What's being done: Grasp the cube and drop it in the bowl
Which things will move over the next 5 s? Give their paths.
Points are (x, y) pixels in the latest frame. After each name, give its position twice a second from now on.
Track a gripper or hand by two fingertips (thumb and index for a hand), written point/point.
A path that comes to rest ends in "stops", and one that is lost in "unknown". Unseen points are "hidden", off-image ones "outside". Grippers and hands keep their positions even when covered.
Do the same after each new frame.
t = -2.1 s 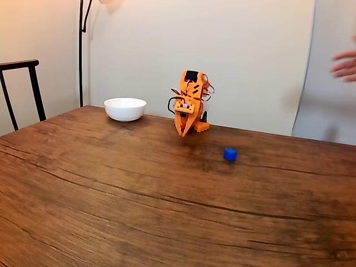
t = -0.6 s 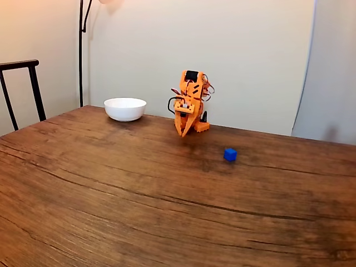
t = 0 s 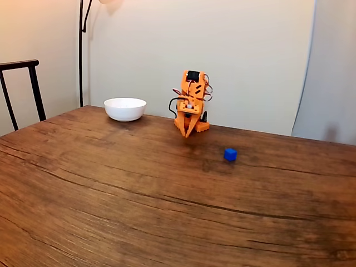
gripper: (182, 134)/(182, 134) (204, 117)/(204, 117) (226, 89)/(226, 89) (227, 87)/(227, 87) (228, 95)/(228, 95) (229, 98)/(229, 98) (232, 96)/(233, 96) (236, 107)/(236, 107) (238, 108)/(238, 108) (238, 118)/(240, 117) (244, 129)/(246, 128)

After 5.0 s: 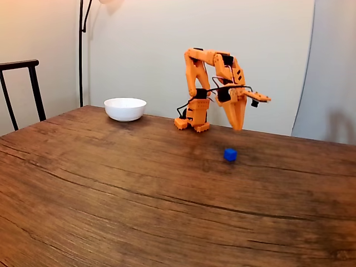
gripper: (244, 129)/(246, 128) (243, 134)/(245, 133) (244, 138)/(259, 134) (244, 141)/(260, 137) (243, 140)/(263, 135) (242, 140)/(262, 136) (243, 143)/(262, 138) (241, 151)/(259, 147) (241, 153)/(260, 148) (241, 153)/(260, 148) (242, 154)/(255, 151)

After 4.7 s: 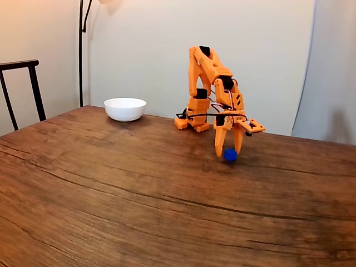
blue cube: (230, 155) (231, 154) (232, 154) (233, 154) (234, 154) (229, 141) (207, 116) (176, 99) (146, 83) (128, 74) (126, 77)
gripper: (242, 154)/(256, 151) (241, 155)/(254, 151) (241, 155)/(248, 153) (240, 155)/(246, 154) (240, 155)/(245, 154) (241, 149)/(246, 148) (209, 117)/(216, 117) (180, 103)/(186, 102) (144, 84)/(146, 83) (122, 75)/(119, 74) (123, 72)/(119, 70)

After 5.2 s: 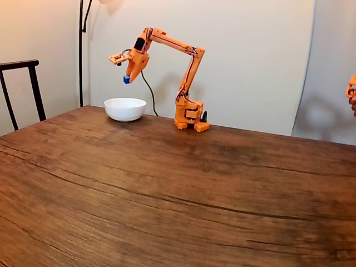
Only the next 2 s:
blue cube: (127, 80) (125, 89) hidden hidden hidden
human hand: (354, 96)/(349, 101) (351, 106)/(345, 111) (354, 105)/(348, 110) outside outside
gripper: (124, 79)/(120, 77) (122, 89)/(118, 87) (125, 93)/(116, 90) (125, 86)/(117, 83) (143, 87)/(142, 86)

